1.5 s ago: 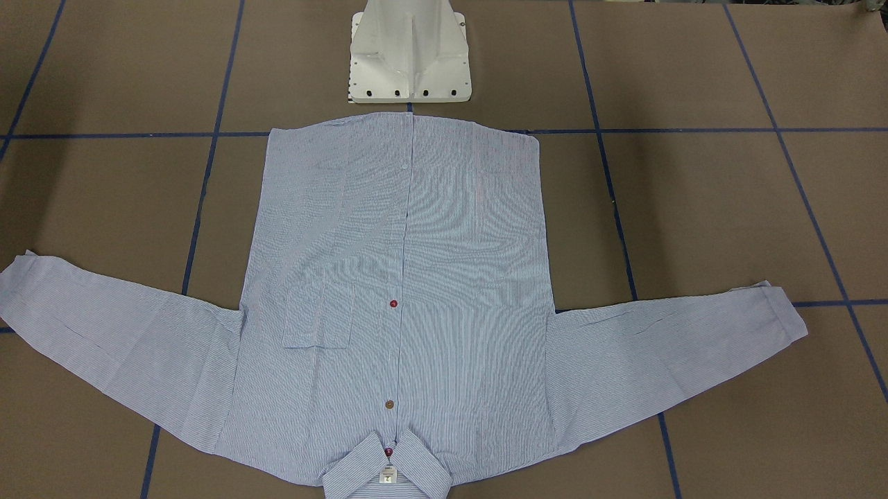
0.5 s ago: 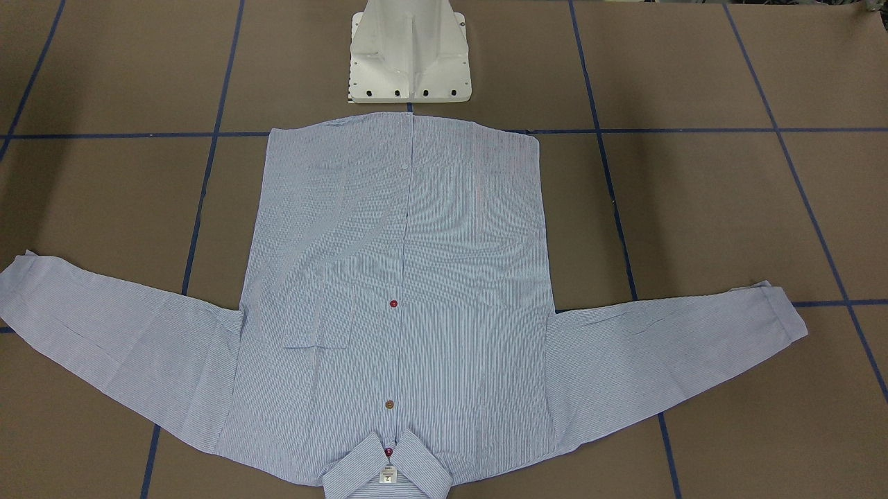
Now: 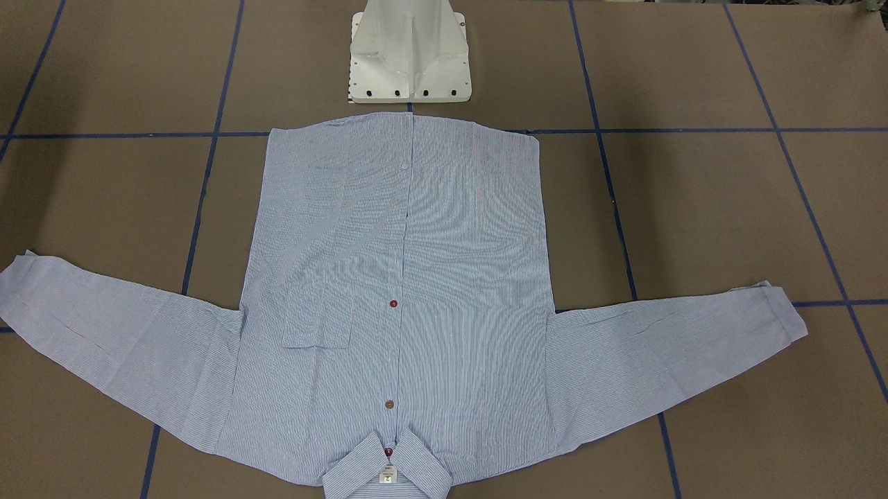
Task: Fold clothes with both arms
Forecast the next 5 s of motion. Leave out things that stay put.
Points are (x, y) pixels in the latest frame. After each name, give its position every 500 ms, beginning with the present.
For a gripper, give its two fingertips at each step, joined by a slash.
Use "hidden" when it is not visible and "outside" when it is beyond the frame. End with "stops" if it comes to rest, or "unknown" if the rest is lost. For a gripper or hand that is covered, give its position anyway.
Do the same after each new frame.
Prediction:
robot's right gripper: outside outside outside outside (12, 254)/outside (27, 262)/outside (30, 262)/outside (35, 261)/(2, 261) (35, 260)/(10, 260) (25, 260)/(22, 260) (22, 261)/(21, 261)

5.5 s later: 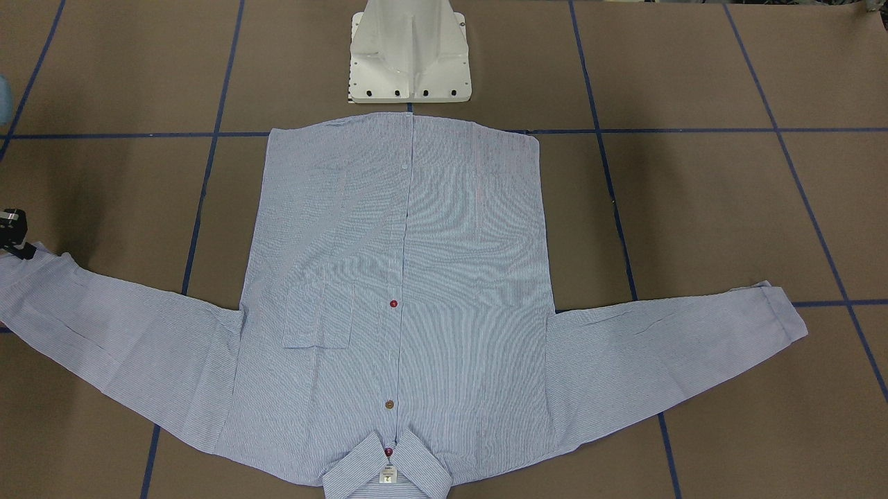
light blue striped shirt: (393, 316) (414, 315) (435, 315) (438, 314) stops
robot's left gripper: outside outside outside outside outside outside outside outside/(882, 218) (840, 247)/(793, 248) (821, 270)/(779, 275) (822, 289)/(784, 296)
robot's right gripper: (32, 255)/(31, 255) (137, 249)/(136, 249) (284, 249)/(283, 250) (408, 293)/(407, 294) (444, 307)/(443, 308) (482, 319)/(480, 319) (521, 307)/(482, 317) (495, 267)/(437, 274) (397, 252)/(337, 257) (340, 242)/(280, 249) (330, 238)/(269, 246)

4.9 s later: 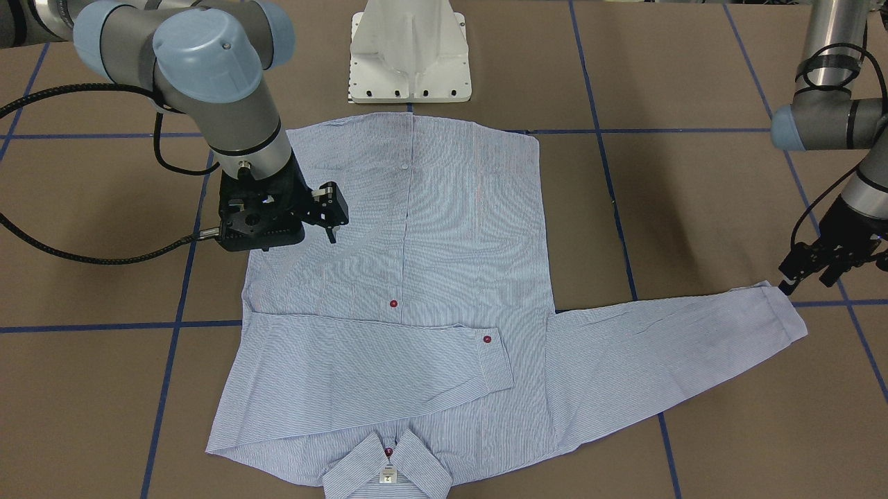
light blue striped shirt: (444, 313) (444, 313) (444, 313) (444, 313) (444, 313) (444, 313) (444, 313) (444, 313) (445, 313) (445, 313) (425, 310)
robot's left gripper: (823, 285)/(783, 291) (816, 305)/(783, 311) (805, 309)/(781, 314) (786, 308)/(771, 311) (783, 306)/(771, 309) (788, 304)/(773, 307) (789, 305)/(777, 307) (787, 305)/(781, 307) (784, 305)/(783, 305) (771, 298)/(771, 298) (666, 290)/(666, 290)
robot's right gripper: (331, 238)/(270, 246) (330, 238)/(269, 245) (331, 237)/(270, 245) (331, 237)/(270, 245) (331, 237)/(271, 245) (333, 237)/(273, 244) (335, 236)/(276, 244) (337, 235)/(278, 243) (333, 235)/(273, 243) (286, 229)/(226, 237) (230, 217)/(169, 225)

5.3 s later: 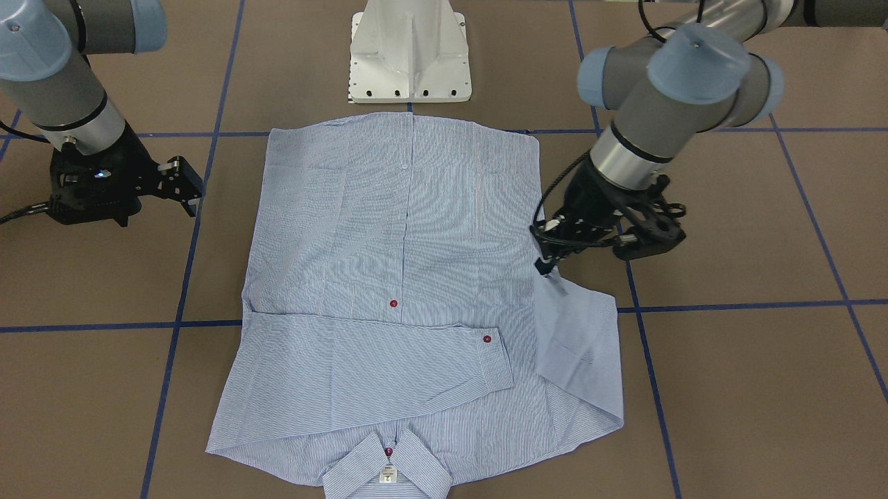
robot's left gripper: (549, 273)/(548, 273) (421, 267)/(421, 268) (372, 255)/(372, 255) (362, 265)/(361, 265) (352, 281)/(351, 281) (335, 263)/(334, 263) (338, 247)/(309, 246) (364, 242)/(316, 239) (424, 231)/(376, 226) (462, 205)/(412, 198) (472, 196)/(421, 189)
robot's right gripper: (194, 212)/(132, 221) (149, 205)/(86, 216) (144, 205)/(81, 215) (144, 207)/(81, 217) (143, 209)/(80, 219) (142, 210)/(80, 220) (142, 210)/(79, 220) (147, 210)/(85, 219) (194, 201)/(139, 209) (241, 171)/(193, 175) (276, 139)/(232, 140)

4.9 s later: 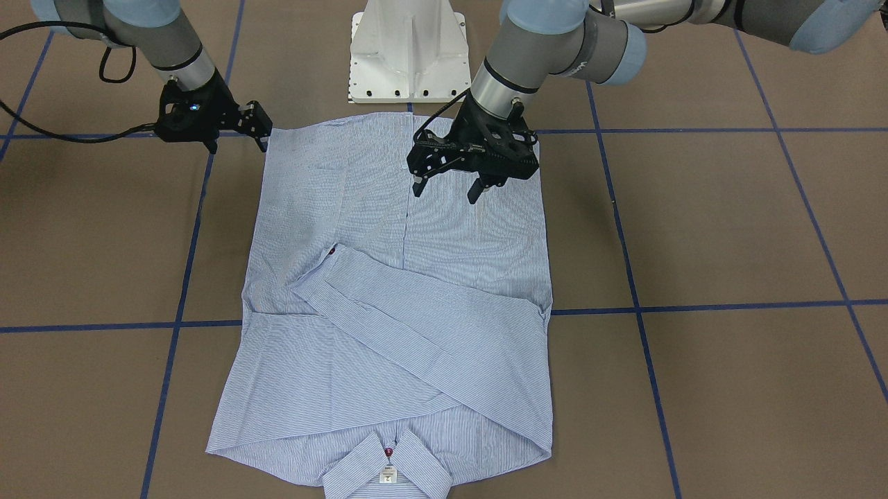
robot's right gripper: (271, 144)/(225, 145) (287, 130)/(244, 131) (289, 128)/(250, 128) (290, 129)/(256, 129) (288, 130)/(259, 130) (285, 130)/(266, 130) (282, 130)/(274, 130) (283, 130)/(276, 130) (285, 133)/(270, 133) (282, 139)/(266, 138) (282, 142)/(266, 142)

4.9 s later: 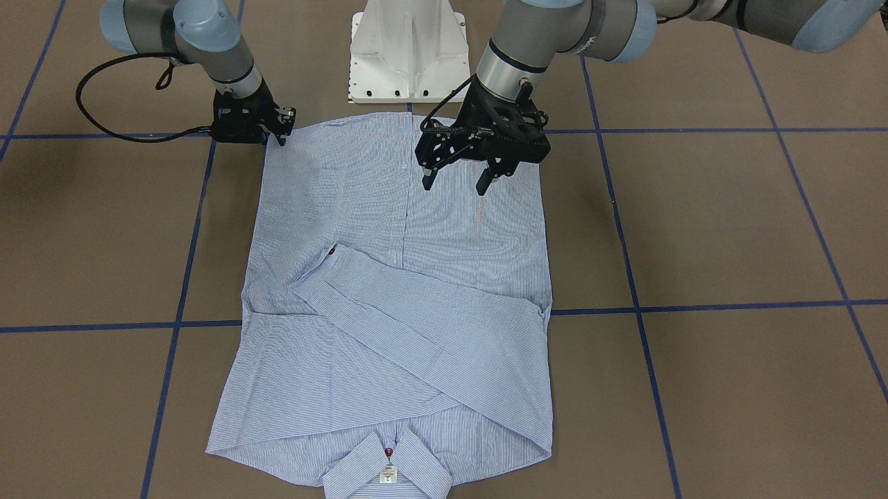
robot's left gripper: (477, 193)/(427, 188) (477, 194)/(428, 189) (479, 195)/(431, 190) (517, 182)/(472, 179) (539, 169)/(498, 169) (548, 161)/(511, 162) (548, 161)/(515, 163) stops
robot's right gripper: (283, 142)/(266, 142) (281, 141)/(269, 140) (277, 140)/(276, 140) (278, 140)/(278, 140) (282, 140)/(282, 140) (284, 141)/(284, 141) (284, 142)/(284, 142) (281, 144)/(281, 144) stops

